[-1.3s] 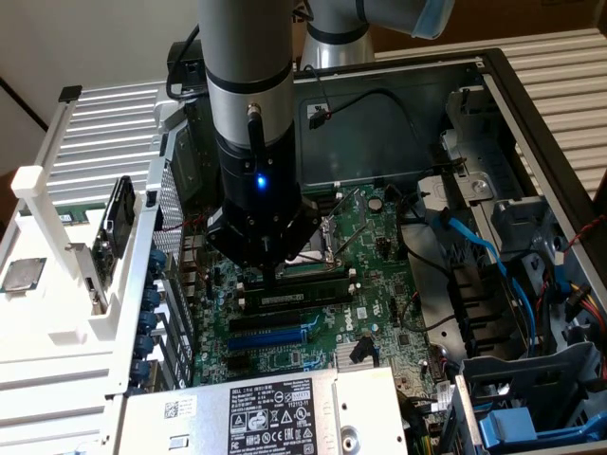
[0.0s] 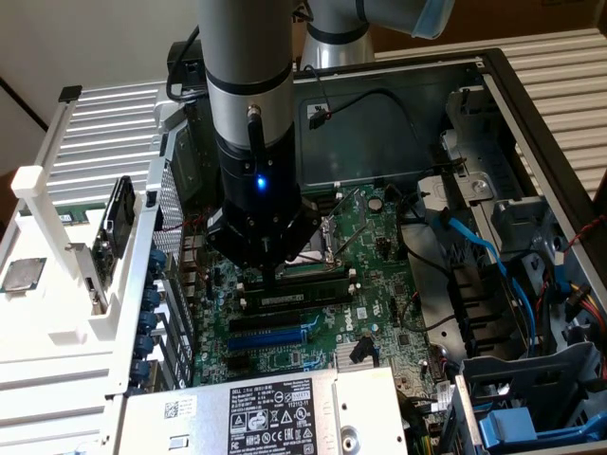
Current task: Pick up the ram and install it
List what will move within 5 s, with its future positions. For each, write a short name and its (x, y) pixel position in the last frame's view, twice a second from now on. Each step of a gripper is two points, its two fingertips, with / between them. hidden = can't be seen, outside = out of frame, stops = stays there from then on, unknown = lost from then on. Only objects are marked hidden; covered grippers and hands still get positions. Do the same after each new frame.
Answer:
black robot gripper: (270, 292)/(269, 287) (270, 292)/(269, 287) (270, 289)/(269, 284) (268, 283)/(268, 279) (268, 283)/(268, 278) (269, 282)/(269, 277) (274, 281)/(273, 276) (282, 280)/(282, 275) (288, 279)/(287, 274) (293, 278)/(292, 274) (298, 278)/(297, 273)

